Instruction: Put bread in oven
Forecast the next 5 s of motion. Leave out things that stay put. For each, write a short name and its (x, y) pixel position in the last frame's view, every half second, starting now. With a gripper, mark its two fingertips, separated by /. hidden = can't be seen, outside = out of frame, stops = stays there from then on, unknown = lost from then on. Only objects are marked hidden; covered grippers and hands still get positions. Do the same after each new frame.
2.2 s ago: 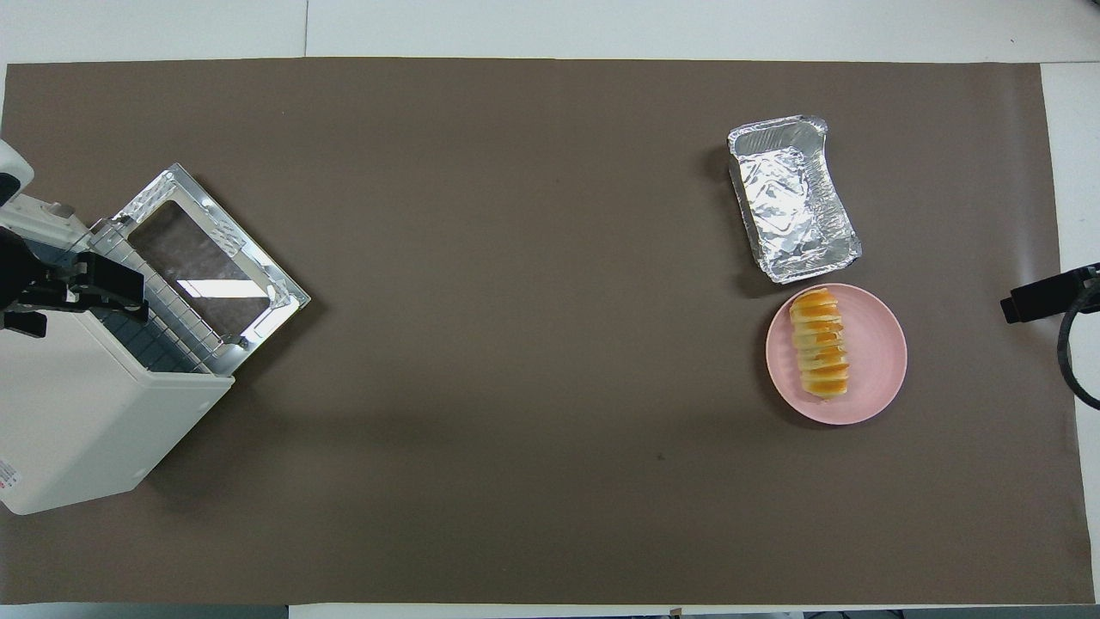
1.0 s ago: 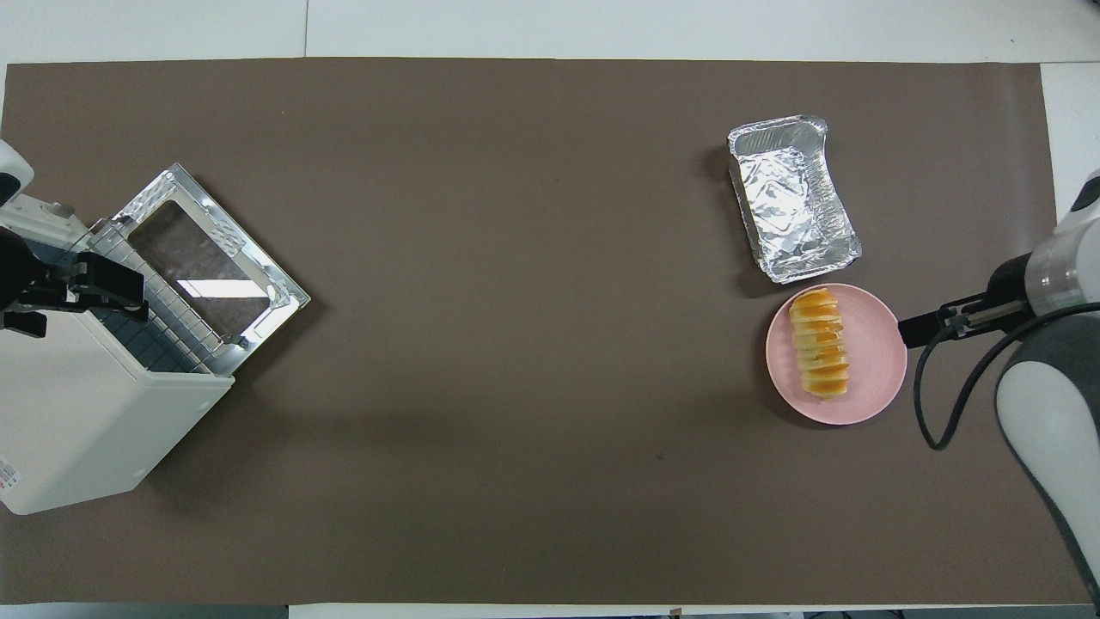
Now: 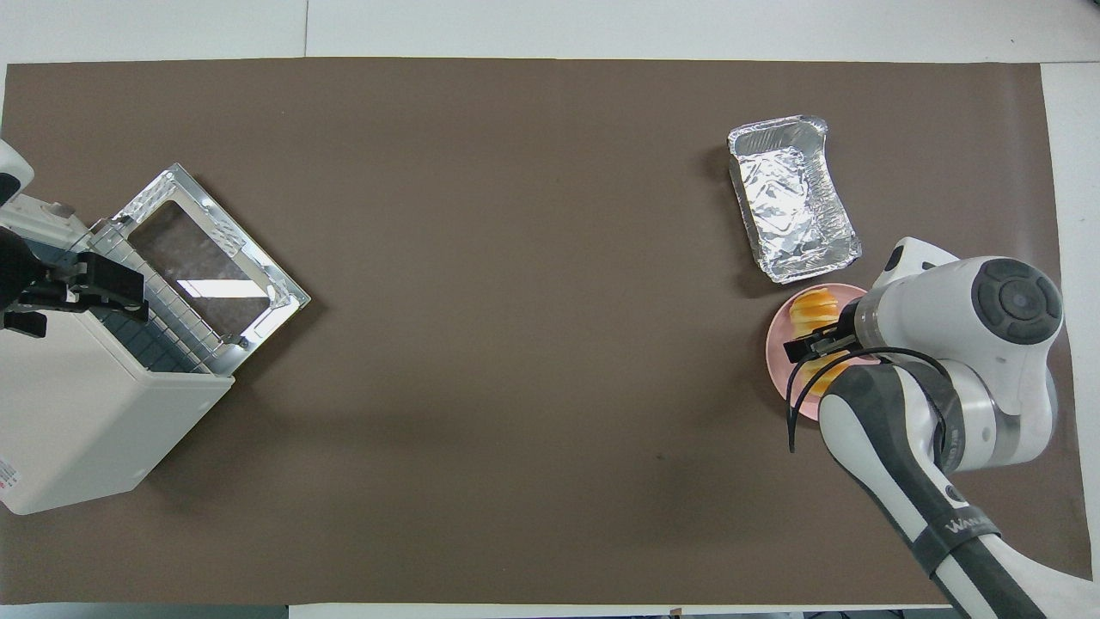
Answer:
golden ridged bread loaf: (820, 344) (820, 344) (820, 344) (821, 344) (835, 300) (827, 221) (785, 197) stops
robot's right gripper: (853, 324)/(794, 345) (838, 329)/(781, 350) (826, 332)/(792, 344) (817, 338)/(805, 342) (846, 286)/(838, 289) (838, 203)/(829, 206) (784, 186)/(777, 189) (797, 187)/(775, 196) (853, 172)/(794, 194) (879, 162)/(821, 186) (858, 179)/(817, 196)

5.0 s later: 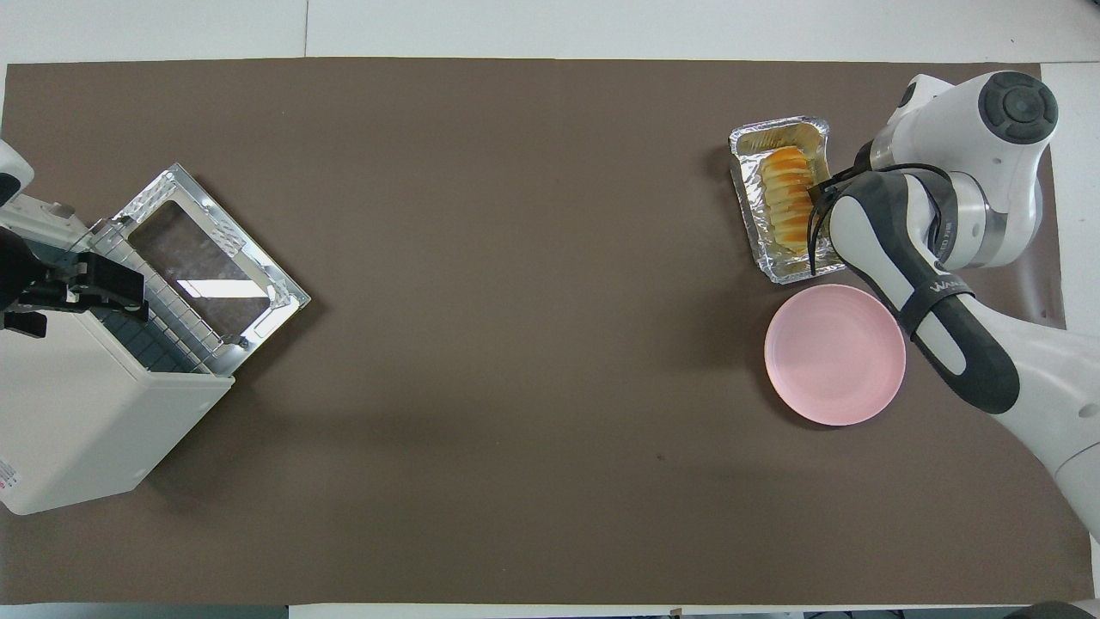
golden ridged bread loaf: (787, 198) (796, 199) (796, 201) (722, 222) (592, 264) (525, 293) (514, 305) stops
aluminium foil tray: (792, 198) (798, 200) (795, 202) (716, 222) (578, 263) (511, 295) (503, 307) stops
robot's left gripper: (135, 310)/(38, 325) (135, 310)/(38, 325) (135, 310)/(38, 325) (135, 310)/(38, 325) (135, 310)/(38, 325) (135, 310)/(38, 325) (135, 310)/(38, 325) (135, 310)/(38, 325) (135, 310)/(38, 325) (136, 310)/(39, 325) (235, 318)/(139, 318)
robot's right gripper: (861, 177)/(817, 195) (832, 191)/(831, 192) (839, 192)/(838, 193) (747, 210)/(745, 210) (585, 275)/(583, 275) (553, 292)/(552, 292) (548, 303)/(539, 302) (613, 281)/(553, 275) (827, 205)/(756, 217) (952, 261)/(873, 281) (1024, 302)/(936, 322)

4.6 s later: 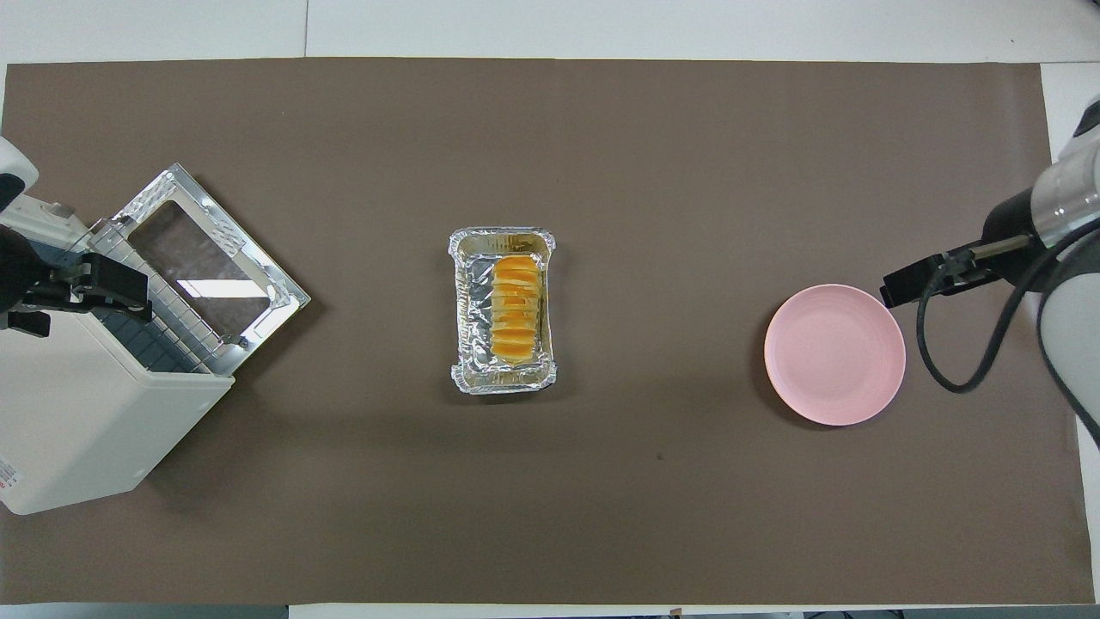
golden ridged bread loaf: (514, 308) (514, 308) (514, 308) (514, 308) (514, 308) (514, 308) (514, 308) hidden (285, 239) (192, 263) (147, 293)
aluminium foil tray: (504, 309) (504, 309) (504, 309) (504, 309) (504, 309) (504, 309) (500, 310) (423, 285) (269, 250) (175, 272) (131, 293)
robot's left gripper: (138, 310)/(42, 325) (257, 312)/(161, 312) (370, 286)/(280, 292) (557, 273)/(487, 282) (582, 287)/(523, 296) (558, 305)/(534, 309) (548, 312)/(547, 312) (499, 261)/(498, 261) (282, 202)/(281, 202) (220, 240)/(219, 240) (167, 271)/(166, 272)
robot's right gripper: (968, 273)/(888, 293) (1029, 303)/(941, 322) (1048, 292)/(958, 309) (1063, 293)/(973, 308) stops

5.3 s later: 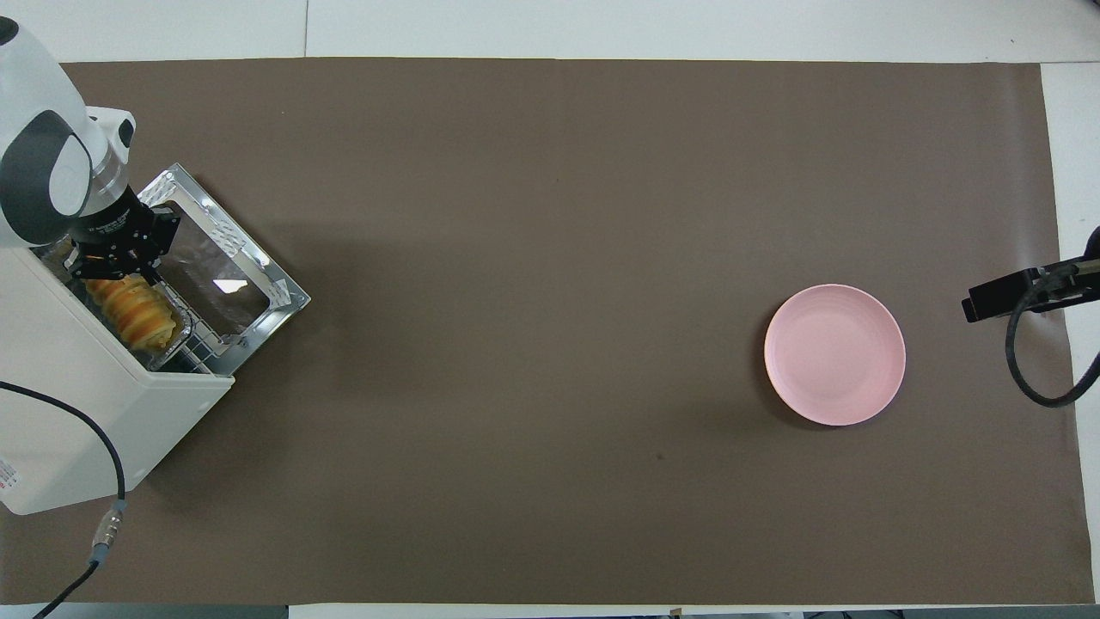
robot's left gripper: (148, 277)/(147, 278) (147, 278)/(146, 279) (150, 264)/(118, 284) (161, 228)/(93, 267) (120, 227)/(32, 251) (69, 288)/outside (81, 297)/outside (93, 310)/outside (124, 315)/(31, 324) stops

